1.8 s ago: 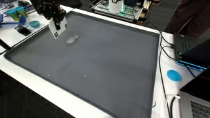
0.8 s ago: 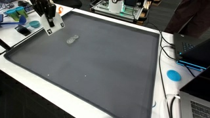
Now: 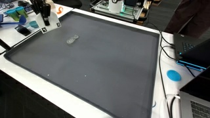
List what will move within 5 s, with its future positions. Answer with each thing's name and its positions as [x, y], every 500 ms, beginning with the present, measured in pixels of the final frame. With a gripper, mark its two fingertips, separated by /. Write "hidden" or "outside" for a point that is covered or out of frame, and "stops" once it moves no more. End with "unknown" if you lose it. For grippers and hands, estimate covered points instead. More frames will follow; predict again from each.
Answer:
white scraper with markers: [48, 22] [53, 23] [61, 24] [62, 21] [60, 19] [59, 18] [61, 18] [64, 18] [67, 18] [70, 17] [69, 13]
gripper: [47, 26]/[48, 26] [53, 27]/[53, 27] [61, 27]/[62, 27] [62, 25]/[63, 25] [59, 22]/[60, 22] [59, 21]/[59, 21] [60, 21]/[61, 21] [63, 20]/[64, 20] [67, 21]/[68, 21] [71, 20]/[71, 20] [69, 16]/[70, 16]

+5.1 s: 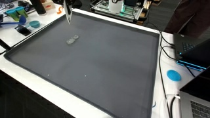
white scraper with markers: [68, 11] [66, 8] [63, 4] [63, 3] [66, 12] [72, 26] [73, 32] [75, 37] [75, 40] stops
gripper: [68, 14]/[69, 14] [65, 9]/[65, 9] [61, 3]/[62, 3] [60, 3]/[61, 3] [63, 11]/[64, 11] [73, 30]/[73, 29] [73, 36]/[74, 36] [75, 41]/[76, 40] [75, 43]/[75, 42] stops

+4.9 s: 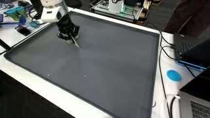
white scraper with markers: [74, 40] [73, 40] [72, 39] [71, 39] [69, 38] [67, 37] [66, 35] [64, 34] [63, 34] [61, 32] [58, 30]
clear gel blob: [73, 39] [73, 39] [72, 39] [72, 39] [72, 39] [72, 38] [72, 38] [71, 38] [70, 38] [69, 37] [68, 37]
gripper: [74, 43]/[75, 42] [73, 43]/[74, 42] [72, 42]/[72, 42] [71, 41]/[71, 41] [69, 40]/[70, 40] [68, 38]/[68, 38] [66, 37]/[67, 37] [65, 36]/[65, 36] [63, 35]/[64, 35] [62, 34]/[63, 34] [59, 31]/[59, 31]

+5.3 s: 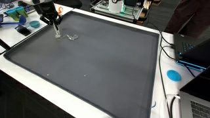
white scraper with markers: [56, 28] [56, 26] [54, 22] [54, 21] [52, 19] [54, 19] [56, 20] [63, 20] [70, 21] [74, 26] [74, 31]
gripper: [57, 30]/[57, 30] [57, 26]/[57, 26] [55, 23]/[55, 23] [54, 23]/[55, 23] [52, 21]/[52, 21] [55, 22]/[55, 22] [55, 23]/[56, 23] [61, 21]/[61, 21] [71, 22]/[71, 22] [74, 27]/[74, 27] [74, 31]/[75, 32]

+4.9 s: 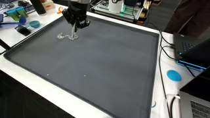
white scraper with markers: [74, 31] [73, 34] [70, 35] [67, 37] [64, 36] [61, 34] [59, 31] [53, 27] [46, 23] [42, 20] [43, 20]
gripper: [74, 31]/[75, 31] [74, 34]/[74, 34] [71, 36]/[71, 36] [68, 37]/[68, 37] [66, 38]/[66, 38] [64, 38]/[65, 38] [59, 35]/[60, 35] [52, 31]/[52, 31] [45, 26]/[45, 26] [42, 23]/[42, 24] [42, 23]/[42, 24]

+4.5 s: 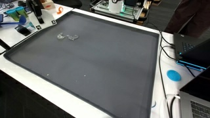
white scraper with markers: [42, 20] [43, 20] [44, 20] [46, 19] [49, 19] [53, 18] [56, 17] [58, 14] [58, 9] [61, 3] [64, 0]
gripper: [42, 23]/[42, 23] [42, 24]/[42, 24] [44, 24]/[44, 24] [47, 24]/[47, 24] [49, 23]/[49, 23] [52, 22]/[53, 22] [56, 20]/[57, 20] [58, 17]/[58, 17] [57, 13]/[57, 13] [60, 3]/[60, 3] outside

